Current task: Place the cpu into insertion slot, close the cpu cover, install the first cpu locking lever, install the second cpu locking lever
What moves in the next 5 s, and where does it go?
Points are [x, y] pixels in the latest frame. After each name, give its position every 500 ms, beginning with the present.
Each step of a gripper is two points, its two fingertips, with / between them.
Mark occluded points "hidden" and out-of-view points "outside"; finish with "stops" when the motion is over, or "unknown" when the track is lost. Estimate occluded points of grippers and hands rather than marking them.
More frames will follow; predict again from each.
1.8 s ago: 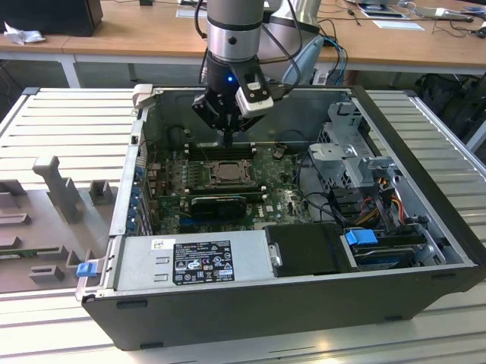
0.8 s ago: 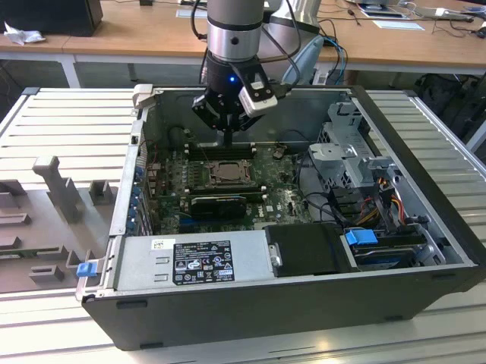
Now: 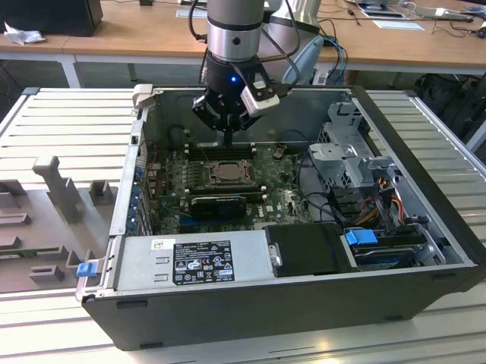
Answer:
gripper: [228, 146]/[227, 146] [228, 146]/[227, 146] [227, 146]/[227, 146] [218, 146]/[218, 146] [206, 145]/[206, 145] [199, 148]/[199, 148] [192, 149]/[192, 149] [190, 146]/[190, 146] [191, 145]/[191, 145] [192, 145]/[192, 145] [196, 145]/[196, 145]

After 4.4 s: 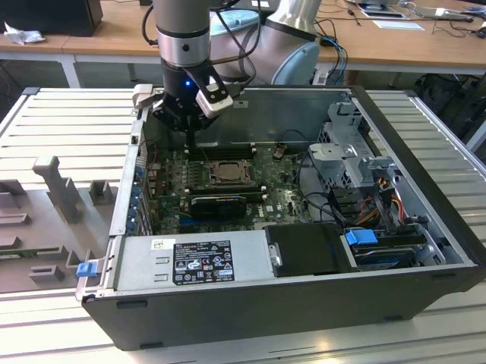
metal CPU locking lever: [204, 153] [206, 152] [209, 151] [213, 152] [218, 153] [224, 154] [225, 155] stops
gripper: [192, 145]/[191, 145] [195, 145]/[194, 145] [201, 145]/[201, 145] [212, 146]/[212, 146] [219, 145]/[219, 145] [220, 148]/[220, 148] [220, 149]/[220, 149] [222, 150]/[222, 150] [226, 151]/[226, 151] [231, 151]/[230, 151] [234, 153]/[234, 153]

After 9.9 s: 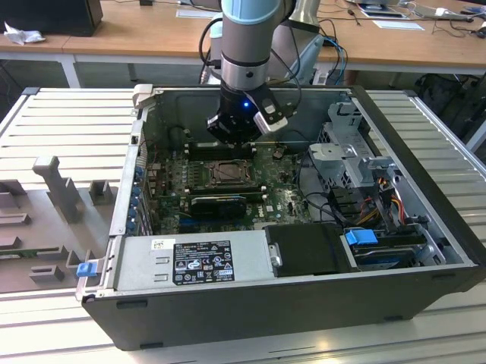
gripper: [237, 155]/[236, 156] [237, 156]/[236, 156] [237, 155]/[237, 155] [238, 145]/[238, 145] [239, 147]/[238, 147] [240, 156]/[239, 156] [239, 164]/[238, 164] [239, 170]/[238, 170] [238, 177]/[238, 177] [231, 175]/[231, 175] [223, 179]/[222, 179]

